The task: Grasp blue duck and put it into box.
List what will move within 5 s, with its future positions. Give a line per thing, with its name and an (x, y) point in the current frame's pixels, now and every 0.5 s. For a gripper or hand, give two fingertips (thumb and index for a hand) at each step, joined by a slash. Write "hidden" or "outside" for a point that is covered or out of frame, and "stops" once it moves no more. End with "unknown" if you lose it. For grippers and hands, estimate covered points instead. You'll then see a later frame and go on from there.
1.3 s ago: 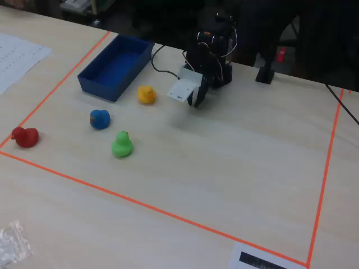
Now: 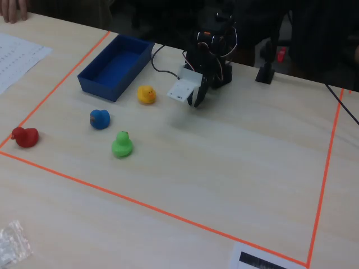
blue rubber duck: (100, 119) (100, 119) (100, 119) (100, 119) (100, 119) (100, 119) (100, 119) (100, 119) (99, 119) (97, 92) (93, 46)
human hand: (24, 19)/(13, 22) (38, 17)/(27, 19) (39, 16)/(30, 18) (33, 16)/(25, 20) (30, 17)/(23, 21) (29, 17)/(23, 21) (29, 17)/(23, 21) (29, 15)/(24, 21) stops
gripper: (192, 107)/(193, 108) (192, 107)/(193, 108) (192, 107)/(193, 107) (188, 108)/(188, 108) (107, 56)/(117, 70) (73, 60)/(82, 77) (79, 89)/(88, 107) (86, 105)/(95, 123) (87, 114)/(96, 131) (90, 115)/(91, 117) (76, 51)/(75, 52)

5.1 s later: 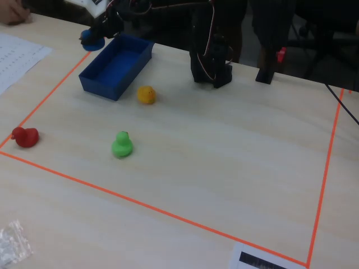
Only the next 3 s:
blue rubber duck: (93, 40) (117, 55) (123, 65) (123, 69) stops
gripper: (80, 42)/(79, 44) (115, 55)/(114, 57) (100, 51)/(96, 66) (139, 76)/(139, 77) (195, 114)/(195, 114) (200, 110)/(202, 110) (200, 110)/(204, 111)

